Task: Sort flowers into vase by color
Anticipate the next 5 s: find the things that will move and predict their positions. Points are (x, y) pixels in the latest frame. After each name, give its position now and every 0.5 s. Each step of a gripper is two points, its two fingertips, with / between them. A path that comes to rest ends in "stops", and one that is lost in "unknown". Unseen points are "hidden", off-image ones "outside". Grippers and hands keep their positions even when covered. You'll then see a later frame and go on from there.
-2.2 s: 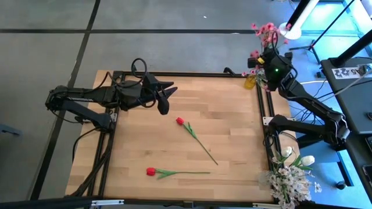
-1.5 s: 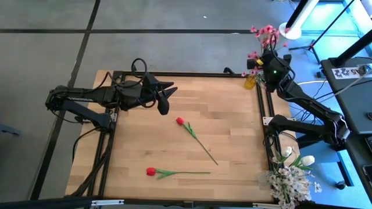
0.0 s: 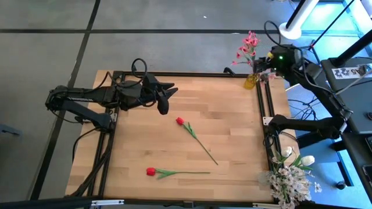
red tulip: (195, 138) (195, 138) (195, 138) (195, 138) (195, 138) (195, 138) (194, 136) (194, 135) (202, 106) (224, 69) (252, 41)
robot's left gripper: (174, 85)/(177, 89) (178, 92)/(180, 97) (186, 107)/(187, 112) (184, 118)/(185, 122) (168, 128)/(170, 132) (160, 132)/(161, 135) (159, 130)/(160, 133) (161, 128)/(162, 131) (152, 123)/(152, 126) (164, 114)/(164, 118) (169, 106)/(170, 109)
robot's right gripper: (260, 59)/(272, 57) (256, 59)/(266, 54) (237, 89)/(238, 79) (213, 120)/(215, 110) (195, 137)/(200, 128) (187, 131)/(194, 125) (187, 130)/(191, 127) (187, 127)/(188, 127) (186, 102)/(186, 102) (222, 61)/(222, 60) (253, 25)/(253, 25)

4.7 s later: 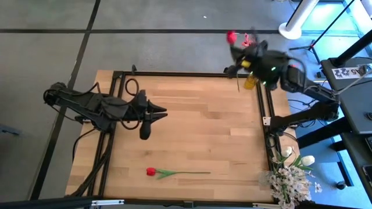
red tulip: (235, 58) (263, 30) (262, 35) (261, 40) (260, 44) (259, 46) (258, 49) (256, 53) (255, 57) (253, 60) (252, 63)
robot's left gripper: (166, 111)/(167, 115) (170, 102)/(171, 105) (170, 97)/(171, 100) stops
robot's right gripper: (231, 48)/(231, 48) (266, 13)/(266, 13) (275, 12)/(275, 12) (264, 26)/(264, 26) (262, 32)/(262, 32) (263, 32)/(263, 32) (263, 34)/(263, 34) (260, 42)/(260, 42) (255, 46)/(260, 45) (255, 47)/(261, 46) (253, 53)/(259, 52)

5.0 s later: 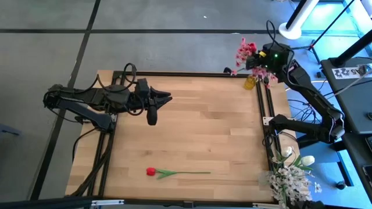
robot's right gripper: (253, 53)/(259, 52) (251, 55)/(259, 54) (255, 57)/(257, 56) (255, 56)/(256, 55) (257, 53)/(260, 52) (256, 57)/(263, 53) (257, 54)/(264, 51) (255, 53)/(261, 52) (255, 53)/(261, 54) (254, 53)/(260, 55) (259, 45)/(265, 48)

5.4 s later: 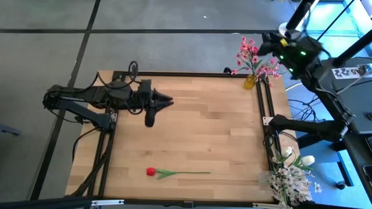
red tulip: (176, 172) (176, 172) (176, 172) (176, 172) (176, 172) (186, 143) (200, 145) (202, 146) (202, 146) (202, 146) (204, 133)
robot's left gripper: (173, 99)/(173, 102) (167, 138)/(167, 141) (162, 163)/(162, 170) (158, 172)/(159, 178) (159, 166)/(160, 170) (168, 144)/(168, 144) (186, 137)/(186, 138) (190, 135)/(189, 141) (164, 139)/(165, 145) (155, 133)/(158, 138) (158, 127)/(162, 131)
robot's right gripper: (263, 34)/(269, 33) (244, 66)/(247, 60) (241, 82)/(244, 76) (247, 95)/(249, 89) (250, 93)/(251, 87) (242, 99)/(242, 93) (232, 125)/(231, 119) (227, 136)/(228, 129) (199, 146)/(201, 138) (186, 140)/(189, 134) (188, 136)/(189, 134)

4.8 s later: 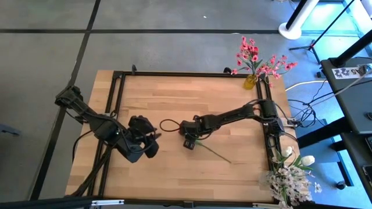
red tulip: (202, 146) (207, 113) (212, 80) (237, 31) (256, 21) (271, 21) (268, 30) (265, 40) (262, 49) (258, 57) (257, 60)
robot's left gripper: (157, 129)/(160, 134) (156, 117)/(160, 121) (158, 113)/(158, 119) (188, 93)/(189, 98) (184, 64)/(187, 69) (182, 60)/(185, 64) (184, 64)/(186, 69) (185, 69)/(188, 74) (184, 73)/(187, 78) (181, 77)/(183, 81) (176, 73)/(178, 77)
robot's right gripper: (188, 137)/(189, 133) (185, 133)/(185, 133) (196, 82)/(196, 82) (240, 16)/(240, 16) outside outside (273, 16)/(273, 16) (269, 26)/(269, 26) (267, 32)/(267, 32) (264, 43)/(265, 43) (259, 47)/(261, 47)

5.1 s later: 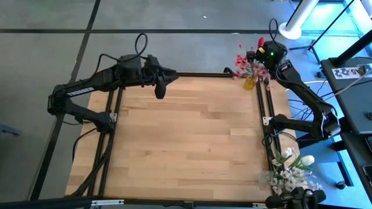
red tulip: (256, 60) (257, 56) (255, 58) (254, 58) (250, 61) (249, 61) (249, 61) (249, 61) (250, 63) (251, 65) (251, 66)
pink blossom sprig: (244, 66) (250, 64) (249, 64) (250, 65) (250, 67) (252, 66) stops
robot's right gripper: (259, 47)/(261, 47) (260, 40)/(265, 40) (257, 45)/(262, 44) (256, 51)/(261, 50) (253, 53)/(258, 53) (256, 52)/(262, 51) (263, 48)/(264, 48) (269, 34)/(270, 34) (244, 33)/(244, 33) (251, 35)/(251, 35) (240, 34)/(240, 34)

